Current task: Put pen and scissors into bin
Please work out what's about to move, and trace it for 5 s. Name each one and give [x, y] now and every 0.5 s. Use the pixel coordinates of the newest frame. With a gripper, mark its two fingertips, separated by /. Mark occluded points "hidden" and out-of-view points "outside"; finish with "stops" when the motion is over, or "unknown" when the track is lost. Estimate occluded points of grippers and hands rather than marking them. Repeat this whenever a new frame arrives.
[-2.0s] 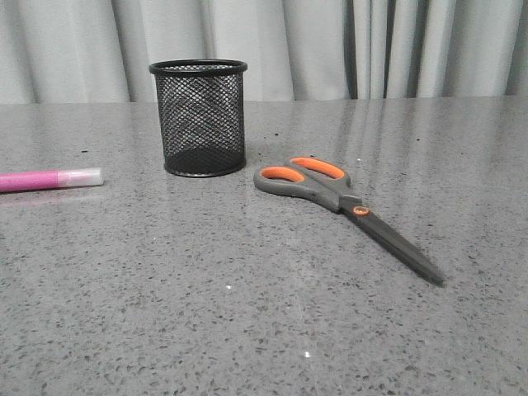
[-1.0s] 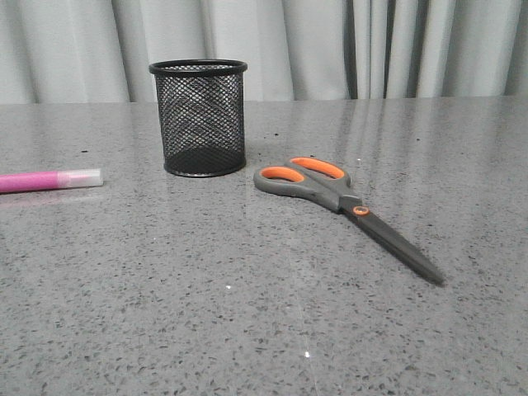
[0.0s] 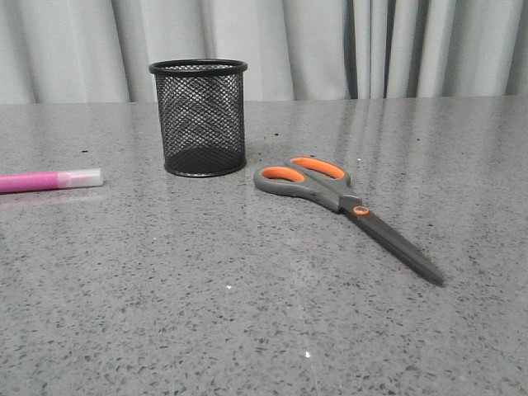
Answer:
pink pen with clear cap: [43, 181] [43, 181] [43, 181] [43, 181] [43, 181] [43, 181] [43, 182] [44, 156] [64, 35] [152, 17] [207, 30]
left gripper: outside outside outside outside [16, 158]/[33, 125] [23, 181]/[38, 153] [35, 197]/[46, 172] [52, 163]/[55, 149] [82, 25]/[78, 17] outside [239, 20]/[234, 12]

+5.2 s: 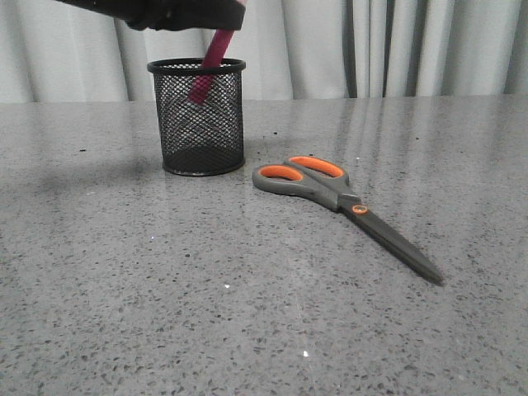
pink pen with clear cap: [220, 43] [205, 101] stops
grey and orange scissors: [343, 205] [343, 205] [343, 205] [343, 205] [343, 205] [342, 204] [344, 198] [339, 192] hidden hidden [237, 15]
right gripper: outside outside outside [345, 116]/[393, 106] [315, 167]/[364, 158] [308, 189]/[357, 178] [314, 197]/[352, 186] [316, 197]/[343, 188] outside outside outside

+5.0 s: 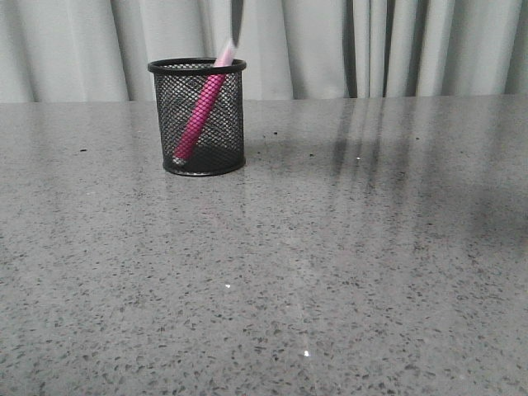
grey and orange scissors: [237, 15] [198, 24] [194, 50] [184, 69] [180, 70] stops
right gripper: outside outside [187, 33]/[194, 27] [176, 54]/[185, 47] [173, 56]/[189, 48] [179, 25]/[198, 20] outside outside outside outside outside

